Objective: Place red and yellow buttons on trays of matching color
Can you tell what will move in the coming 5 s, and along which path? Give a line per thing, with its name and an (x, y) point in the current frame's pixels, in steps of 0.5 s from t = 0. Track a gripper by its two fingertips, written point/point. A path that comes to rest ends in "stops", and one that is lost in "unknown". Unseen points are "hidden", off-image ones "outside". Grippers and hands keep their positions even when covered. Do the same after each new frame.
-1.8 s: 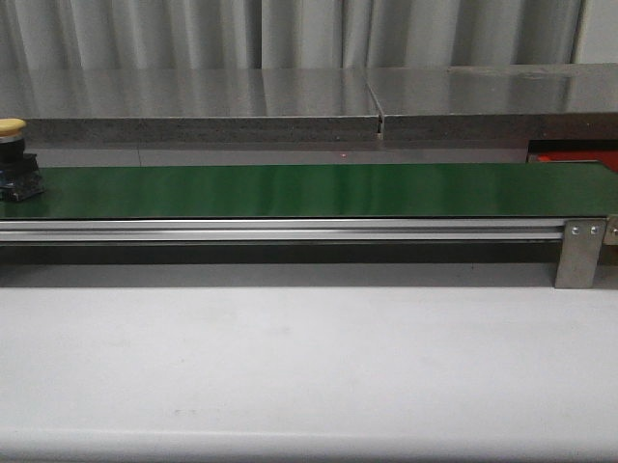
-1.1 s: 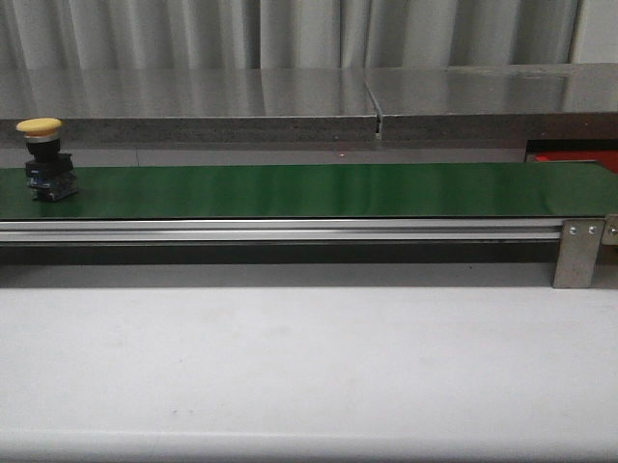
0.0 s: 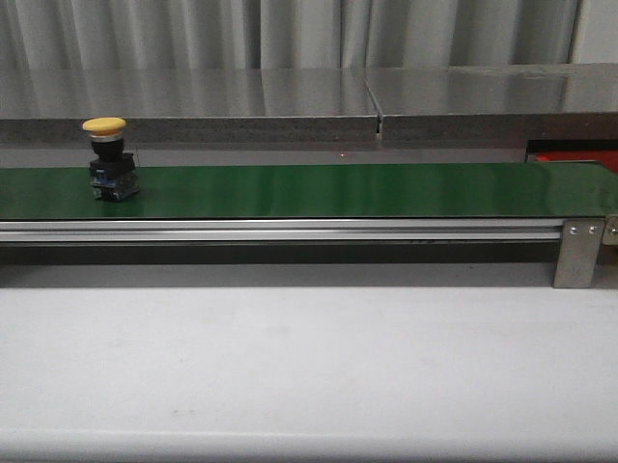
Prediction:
yellow push button: (110, 159) (141, 159) (172, 159) (199, 159) (227, 158) (256, 158) (284, 158) (314, 158) (343, 158) (371, 157) (401, 157)
red push button: hidden hidden hidden hidden hidden hidden (3, 162) (14, 160) (35, 158) (61, 158) (89, 157)
robot's right gripper: outside outside outside outside outside outside outside outside outside outside (574, 50)/outside

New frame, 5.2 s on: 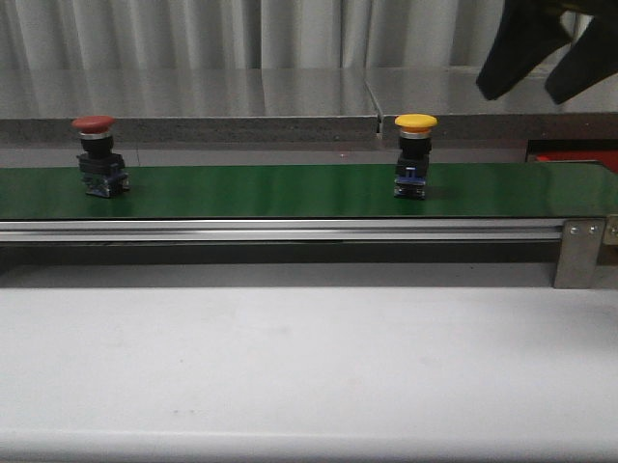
yellow push button: (413, 156) (444, 156) (466, 156) (488, 150) hidden hidden hidden hidden hidden hidden hidden
red push button: (100, 157) (129, 157) (157, 156) (183, 156) (213, 156) (240, 156) (267, 155) (295, 155) (325, 155) (354, 154) (380, 154)
robot's right gripper: (505, 90)/(562, 98) (452, 130)/(500, 136) (460, 146)/(487, 148) (514, 102)/(545, 103) outside outside outside outside outside outside (435, 121)/(484, 122)

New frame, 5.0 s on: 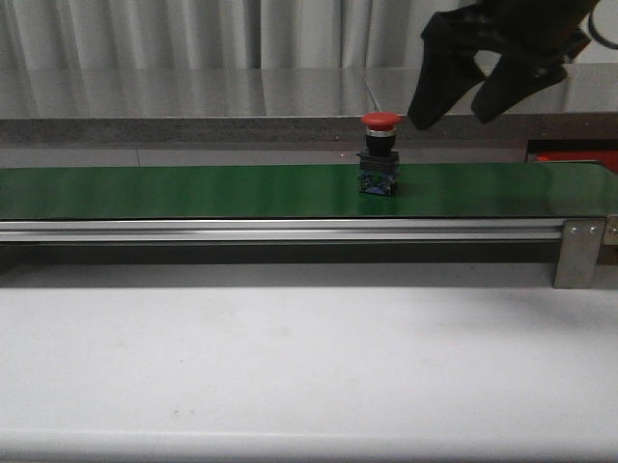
red push button: (380, 154) (405, 154) (472, 113) (553, 53) hidden hidden hidden hidden hidden hidden hidden
robot's right gripper: (435, 121)/(484, 122) (400, 143)/(445, 142) (418, 122)/(444, 122) outside outside outside outside outside outside outside outside

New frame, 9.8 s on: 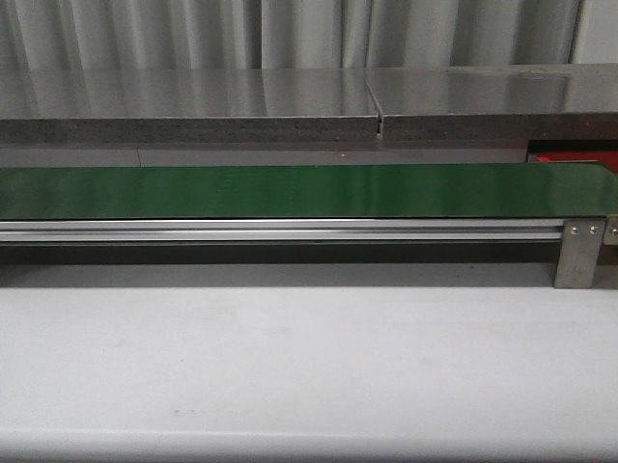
red push button: hidden hidden hidden hidden hidden (0, 177) (2, 167) (21, 163) (43, 162) (72, 161) (103, 161)

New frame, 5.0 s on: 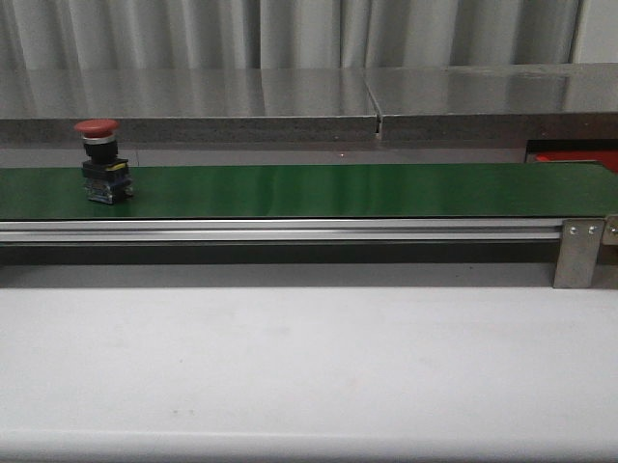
red push button: (103, 161) (134, 161) (165, 161) (195, 161) (222, 161) (250, 160) (280, 160) (312, 160) (340, 160) (368, 159) (399, 159)
yellow push button: hidden hidden hidden hidden hidden hidden hidden (2, 171) (14, 166) (32, 161) (60, 160)

